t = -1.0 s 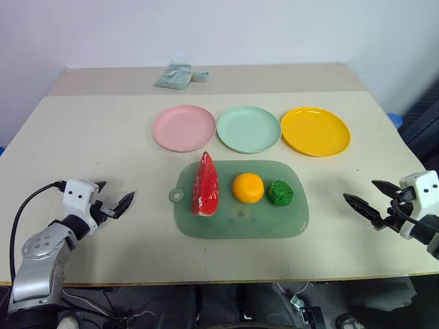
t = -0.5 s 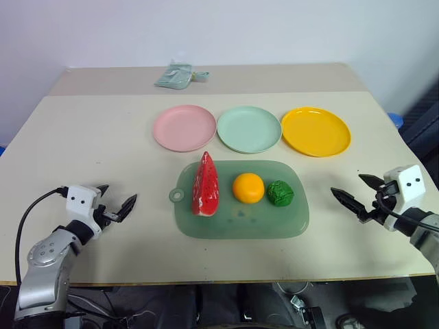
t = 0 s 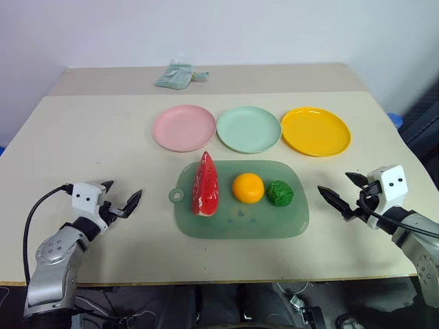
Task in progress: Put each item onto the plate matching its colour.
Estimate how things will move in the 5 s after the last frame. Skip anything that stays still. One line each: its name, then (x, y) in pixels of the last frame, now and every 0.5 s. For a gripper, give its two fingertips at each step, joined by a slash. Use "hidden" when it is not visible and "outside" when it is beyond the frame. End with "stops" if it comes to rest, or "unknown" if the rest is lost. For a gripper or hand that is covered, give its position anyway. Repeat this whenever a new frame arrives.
red watermelon slice: (205, 186) (205, 186) (205, 186) (205, 186) (205, 186) (204, 184) (198, 176) (181, 119) stops
left gripper: (114, 180)/(142, 189) (119, 171)/(147, 180) (135, 175)/(161, 187) (153, 169)/(178, 182) (189, 156)/(216, 172) (198, 169)/(220, 186) (188, 167)/(205, 177) (169, 114)/(187, 119) (172, 93)/(198, 96) (171, 101)/(200, 109) (183, 142)/(204, 160)
right gripper: (345, 173)/(318, 186) (342, 174)/(315, 186) (321, 176)/(297, 193) (310, 172)/(288, 191) (296, 168)/(276, 192) (276, 174)/(259, 200) (274, 174)/(257, 201) (270, 165)/(252, 190) (274, 167)/(254, 191) (271, 168)/(251, 192) (261, 170)/(244, 197)

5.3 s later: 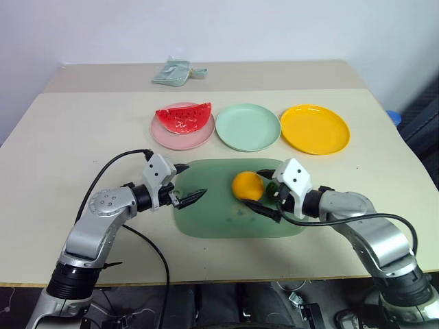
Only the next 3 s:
round orange: (248, 186) (248, 178) (295, 150) (335, 136) stops
small green cabbage: (279, 192) (279, 192) (279, 192) (283, 193) (278, 184) (268, 161) (257, 138)
left gripper: (190, 166)/(207, 190) (185, 170)/(203, 193) (185, 168)/(204, 192) (186, 167)/(205, 191) (186, 168)/(205, 193) (183, 167)/(204, 191) (180, 166)/(202, 189)
right gripper: (256, 172)/(240, 199) (254, 164)/(239, 190) (294, 138)/(284, 156) (314, 139)/(300, 160) (293, 163)/(277, 189) (288, 141)/(269, 165) (282, 119)/(262, 141)

